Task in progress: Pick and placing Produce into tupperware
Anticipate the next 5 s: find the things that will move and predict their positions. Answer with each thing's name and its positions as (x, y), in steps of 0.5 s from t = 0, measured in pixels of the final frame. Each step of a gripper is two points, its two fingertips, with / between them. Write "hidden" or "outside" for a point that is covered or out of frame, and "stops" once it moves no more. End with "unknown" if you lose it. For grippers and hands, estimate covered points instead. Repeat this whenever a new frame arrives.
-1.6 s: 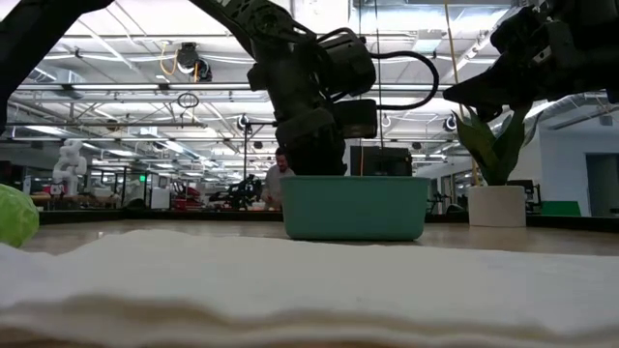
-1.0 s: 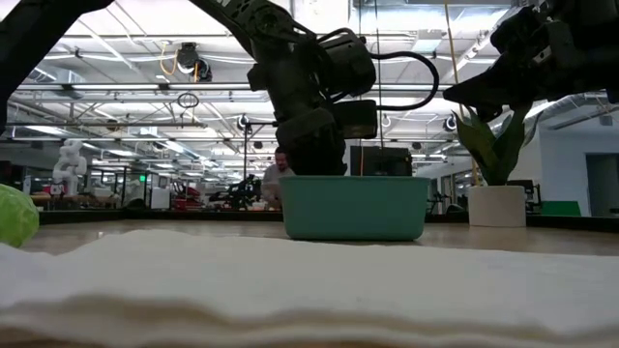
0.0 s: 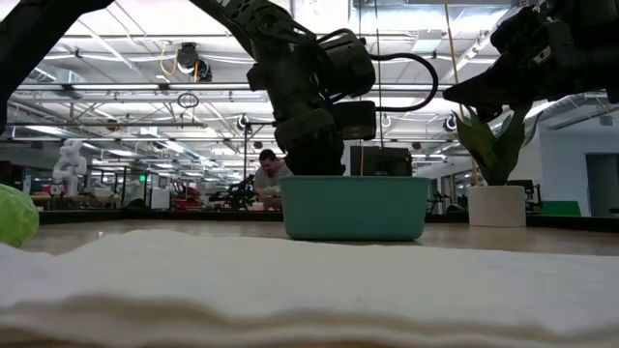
teal tupperware container: (355, 208) (353, 208) (352, 208) (350, 208) (348, 208) (342, 208) stops
robot's left gripper: (342, 223)/(339, 221) (337, 225)/(335, 222) (337, 225)/(334, 222) (338, 225)/(335, 222) (336, 225)/(333, 222) (332, 226)/(328, 224) (332, 217)/(326, 216) (326, 172)/(321, 166) (324, 125)/(321, 118) stops

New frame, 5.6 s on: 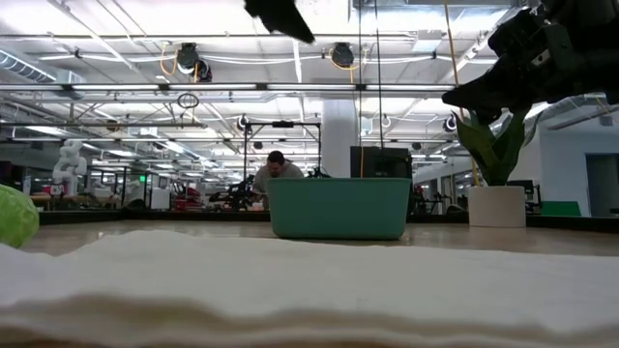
robot's left gripper: (311, 43)/(311, 42) outside outside outside outside outside outside (170, 4)/(170, 4) outside outside outside

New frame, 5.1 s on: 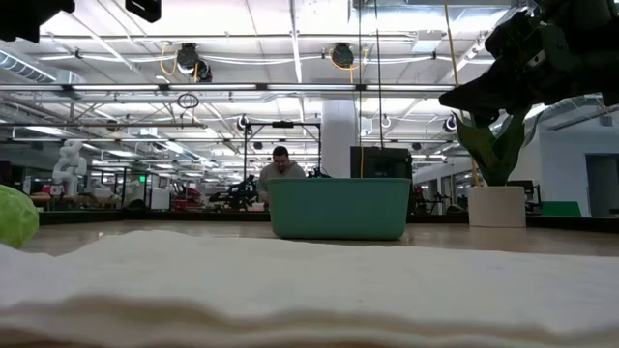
robot's left gripper: outside outside outside outside outside (93, 2)/(92, 1) (70, 14)/(69, 13) (73, 9)/(71, 8) outside (86, 18)/outside (98, 29)/outside

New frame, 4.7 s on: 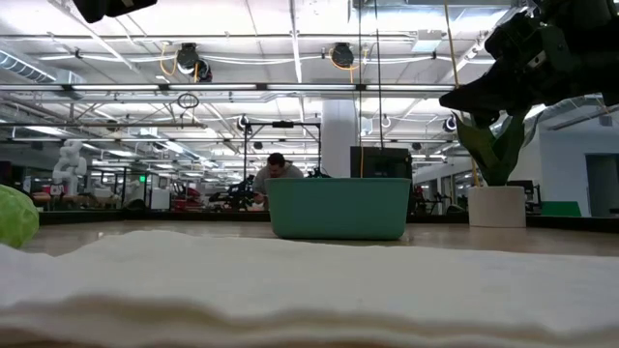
small green cabbage: (5, 217) (5, 217) (5, 217) (5, 217) (5, 217) (5, 217) (5, 217) (5, 216) (13, 201) (40, 144) (70, 93)
robot's left gripper: (93, 21)/outside (85, 67)/outside (64, 137)/outside (60, 152)/outside (36, 196)/outside (35, 214)/outside (29, 251)/outside (23, 252)/outside (6, 244)/outside (58, 170)/outside (88, 131)/(32, 97)

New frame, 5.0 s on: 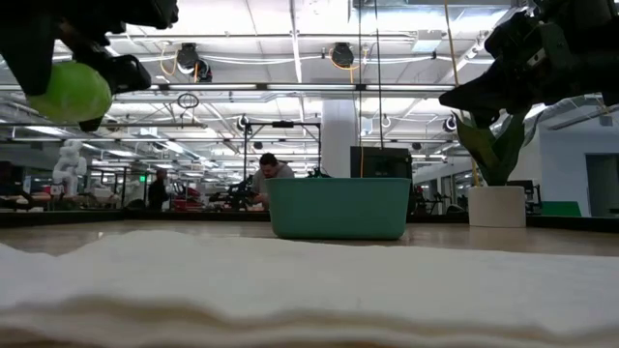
small green cabbage: (70, 93) (110, 53) (131, 8) hidden hidden hidden hidden (159, 6) (162, 17) (176, 5) (213, 11)
robot's left gripper: (88, 131)/(32, 97) (125, 88)/(89, 62) (145, 39)/(117, 16) (145, 6)/outside outside outside outside (183, 21)/outside (188, 33)/(166, 13) (199, 19)/outside (235, 23)/(227, 0)

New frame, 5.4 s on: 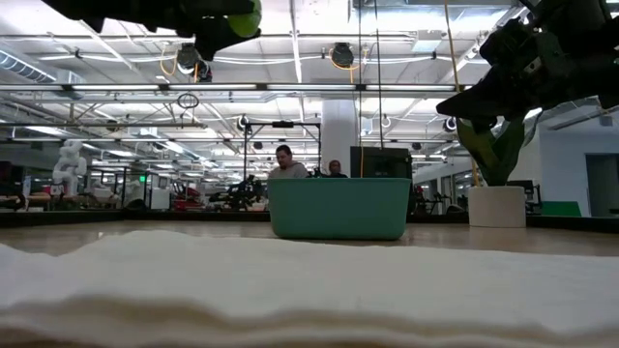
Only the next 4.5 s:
small green cabbage: (243, 16) (272, 12) (297, 8) (309, 19) (330, 69) (337, 113) (323, 146) (317, 168) (312, 175) (311, 175)
robot's left gripper: (260, 31)/(254, 8) (288, 24)/outside (312, 20)/outside (324, 32)/(321, 6) (350, 72)/(350, 50) (345, 137)/(344, 122) (335, 158)/(328, 147) (324, 187)/(317, 181) (315, 193)/(306, 187) (319, 191)/(305, 187)

